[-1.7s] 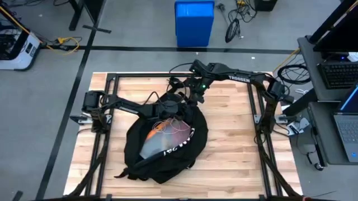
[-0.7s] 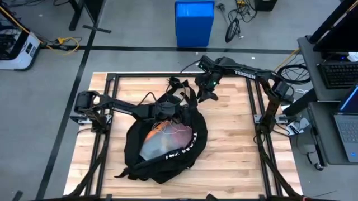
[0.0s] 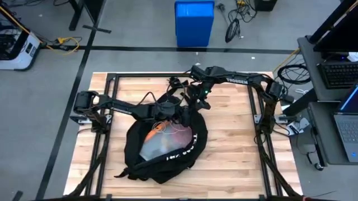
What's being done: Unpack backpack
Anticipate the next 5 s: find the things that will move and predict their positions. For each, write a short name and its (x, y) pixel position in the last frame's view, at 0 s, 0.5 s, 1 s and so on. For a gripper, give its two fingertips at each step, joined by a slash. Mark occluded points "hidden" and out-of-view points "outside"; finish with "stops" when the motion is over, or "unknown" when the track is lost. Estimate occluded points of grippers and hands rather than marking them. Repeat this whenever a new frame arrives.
black duffel backpack with white lettering: (166, 140) (166, 140) (166, 140) (168, 139) (172, 133) (179, 125) (183, 122) (182, 125) (180, 126) stops
left gripper: (187, 118)/(187, 116) (187, 118)/(187, 117) (185, 120)/(186, 118) (179, 128)/(180, 126) (164, 134)/(165, 133) (147, 140)/(148, 138) (141, 142)/(143, 141) stops
right gripper: (186, 108)/(191, 111) (186, 111)/(189, 113) (188, 111)/(190, 113) (194, 108)/(195, 109) (203, 102)/(205, 103) (214, 97)/(215, 98) (219, 93)/(221, 94) (198, 104)/(204, 109) (174, 118)/(182, 125) (159, 128)/(166, 134) (157, 130)/(162, 136)

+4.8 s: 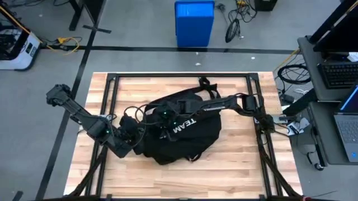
left gripper: (140, 141)/(142, 139) (141, 143)/(141, 139) (141, 145)/(141, 139) (142, 142)/(142, 135) (144, 128)/(143, 124) (145, 115)/(145, 113) (148, 107)/(148, 106) (147, 110)/(147, 109) (147, 117)/(147, 116) (148, 124)/(147, 122) (147, 131)/(147, 129)
right gripper: (153, 131)/(159, 137) (162, 129)/(168, 134) (170, 126)/(177, 131) (176, 122)/(183, 126) (179, 113)/(184, 117) (181, 104)/(185, 108) (201, 89)/(204, 91) (224, 81)/(225, 83) (238, 75)/(239, 77) (239, 77)/(239, 79) (235, 83)/(235, 85)

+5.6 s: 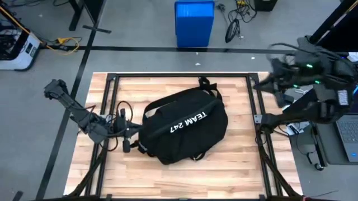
right gripper: (252, 87)/(253, 88) (251, 98)/(252, 99) (245, 106)/(245, 108) (238, 104)/(239, 106) (230, 104)/(230, 106) (227, 105)/(227, 106) (225, 106)/(225, 107) (224, 108)/(224, 109) stops

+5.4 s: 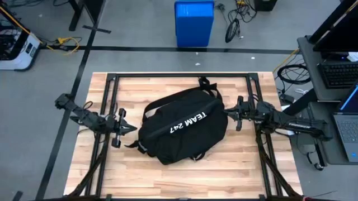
left gripper: (138, 129)/(138, 128) (141, 124)/(141, 123) stops

